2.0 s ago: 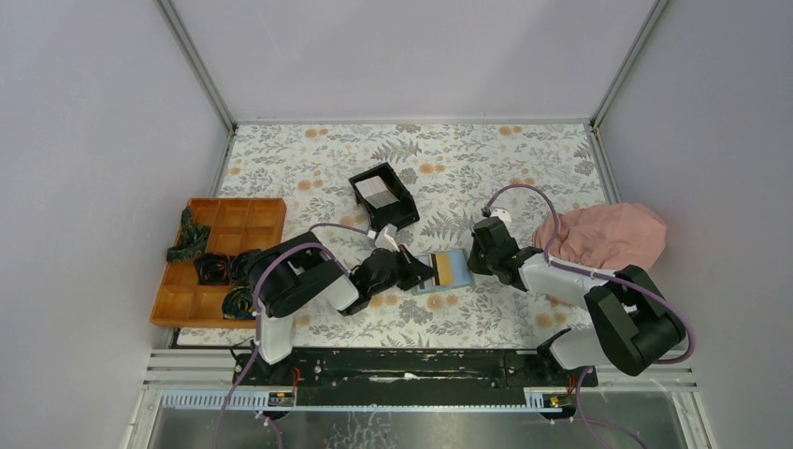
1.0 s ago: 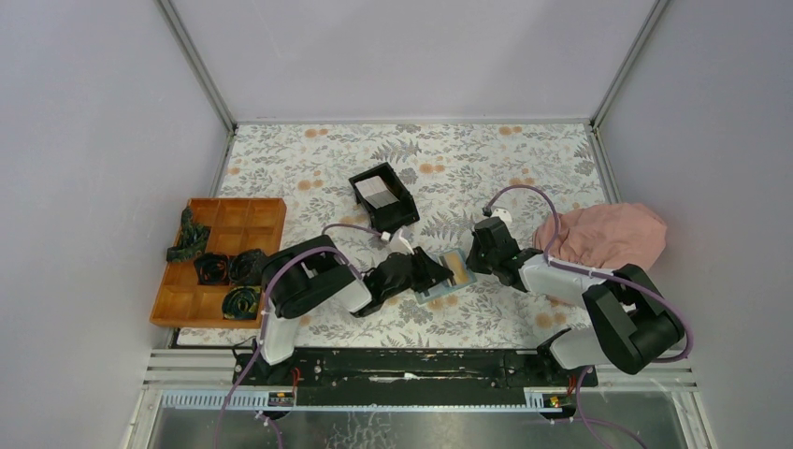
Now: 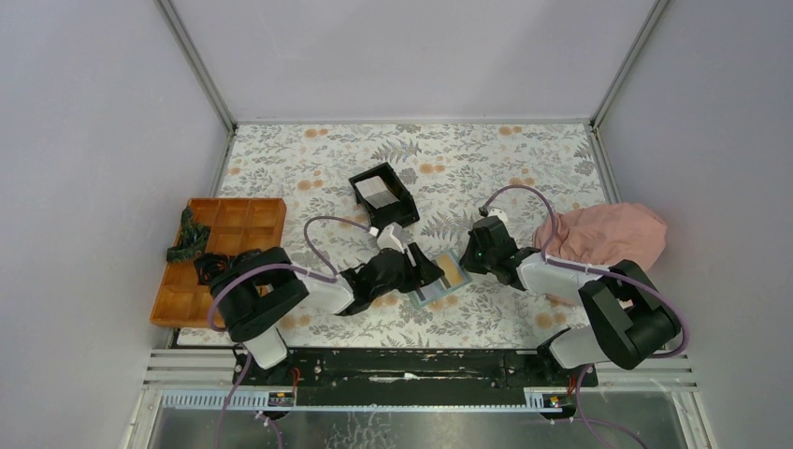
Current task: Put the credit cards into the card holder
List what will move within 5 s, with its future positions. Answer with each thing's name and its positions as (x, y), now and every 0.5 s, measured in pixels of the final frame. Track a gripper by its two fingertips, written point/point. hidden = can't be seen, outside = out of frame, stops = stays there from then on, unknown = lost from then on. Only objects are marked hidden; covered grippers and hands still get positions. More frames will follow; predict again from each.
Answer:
robot's left gripper: (426, 275)/(442, 269) (412, 283)/(429, 277) (407, 294)/(424, 289) (410, 283)/(424, 278) (391, 268)/(403, 263) (371, 253)/(387, 246) (350, 249)/(376, 237) (344, 249)/(371, 235) stops
robot's right gripper: (462, 261)/(462, 261) (461, 261)/(461, 261) (461, 261)/(461, 261) (461, 260)/(461, 260) (461, 261)/(461, 261) (452, 227)/(463, 228) (400, 178)/(416, 175) (383, 180)/(396, 177) (377, 184)/(389, 181) stops

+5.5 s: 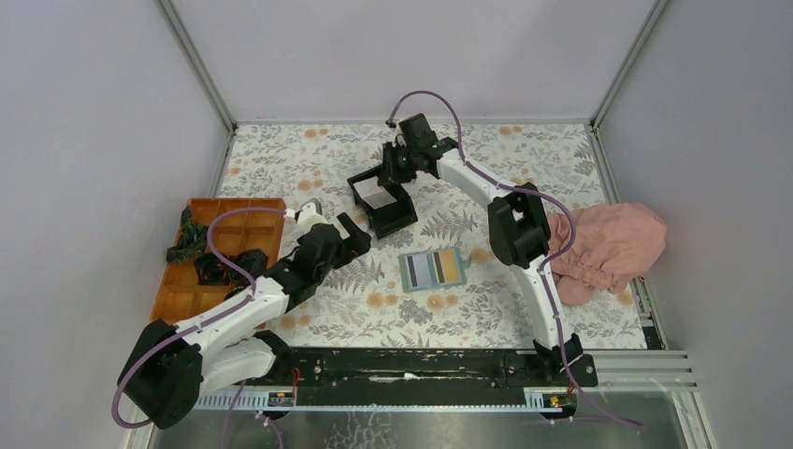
orange-yellow credit card: hidden hidden hidden (401, 188) (414, 212) (426, 251) (425, 279) (419, 283) (418, 280) (419, 266) (422, 258)
robot's left gripper: (341, 249)/(368, 235) (342, 249)/(368, 235) (342, 249)/(368, 235) (343, 243)/(369, 229) (356, 226)/(379, 219) (389, 238)/(404, 246) (410, 261)/(417, 269) (417, 272)/(419, 277) (420, 274)/(420, 274) (417, 255)/(417, 255) (418, 247)/(418, 247)
robot's right gripper: (379, 184)/(382, 184) (379, 183)/(383, 182) (384, 177)/(386, 177) (404, 186)/(404, 186) (421, 181)/(421, 181) (438, 247)/(438, 247) (436, 269)/(436, 269) (429, 271)/(429, 271) (431, 269)/(431, 269) (435, 251)/(445, 247) (436, 255)/(446, 254)

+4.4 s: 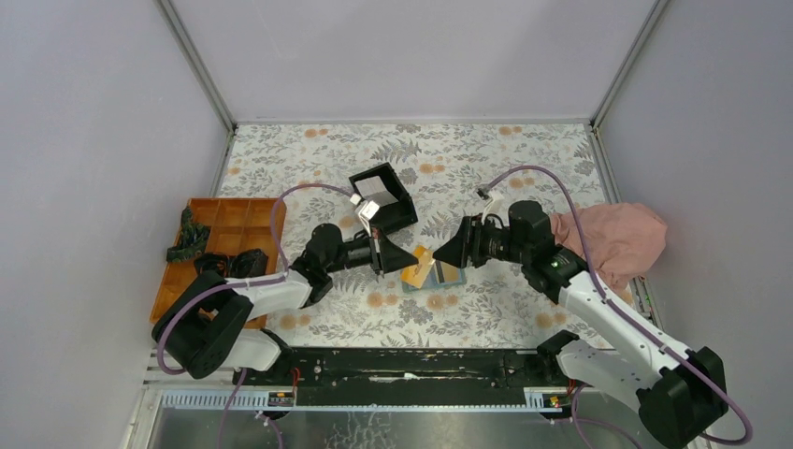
orange-yellow credit card: (419, 267) (422, 259) (426, 253) (431, 249) (437, 246) (451, 249) (468, 257) stops
robot's left gripper: (419, 257)/(419, 257) (417, 248)/(417, 248) (422, 244)/(422, 244) (424, 239)/(424, 239) (408, 247)/(414, 241) (403, 254)/(412, 250) (409, 262)/(417, 260) stops
robot's right gripper: (434, 254)/(444, 250) (437, 256)/(448, 255) (432, 251)/(440, 251) (431, 250)/(431, 250) (435, 251)/(435, 251) (459, 254)/(459, 254) (470, 258)/(470, 258) stops

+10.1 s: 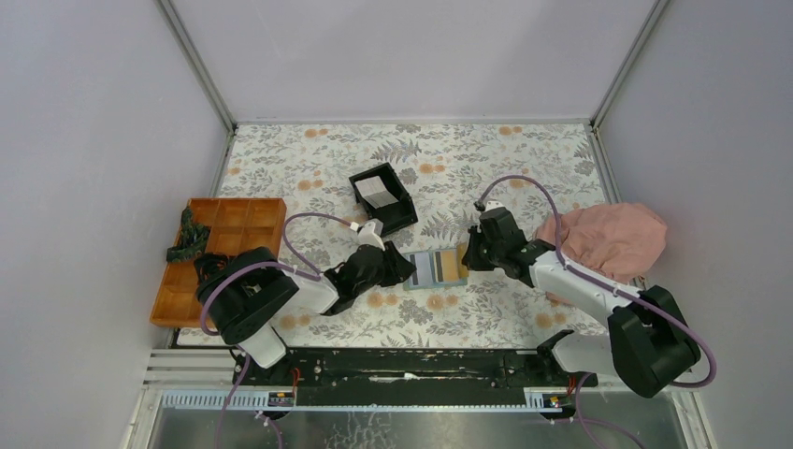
light blue card holder: (435, 269) (435, 269) (435, 269) (435, 269) (435, 269) (432, 270) (424, 270) (412, 270) (412, 269) (414, 267) (417, 265)
gold card with black stripe: (447, 265) (445, 264) (441, 263) (438, 261) (433, 260) (425, 263) (412, 267) (401, 268) stops
orange-yellow credit card: (463, 260) (462, 258) (457, 254) (451, 253) (445, 253) (439, 259) (432, 263) (428, 262) stops
robot's left gripper: (406, 266)/(414, 265) (405, 266)/(414, 265) (405, 266)/(414, 265) (405, 267)/(414, 265) (405, 267)/(414, 265) (405, 267)/(414, 265) (393, 268)/(403, 266) (382, 269)/(396, 266) (383, 268)/(396, 265) (383, 266)/(401, 262) (363, 274)/(383, 268)
robot's right gripper: (464, 260)/(464, 260) (462, 258)/(462, 258) (457, 255)/(457, 255) (452, 254)/(452, 254) (446, 252)/(446, 252) (436, 262)/(436, 262) (434, 264)/(434, 264) (432, 263)/(432, 263) (420, 263)/(420, 263) (421, 263)/(421, 263) (427, 258)/(427, 258)

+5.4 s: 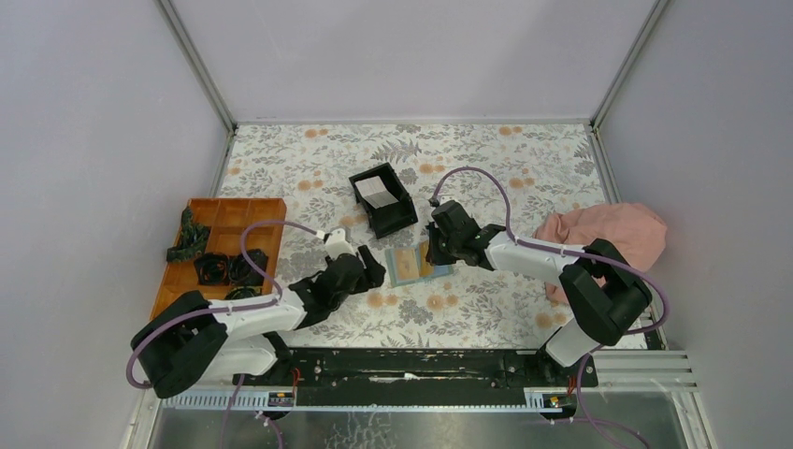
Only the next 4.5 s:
robot's left gripper: (365, 273)/(384, 268) (385, 268)/(400, 266) (391, 267)/(402, 266) (390, 268)/(400, 266) stops

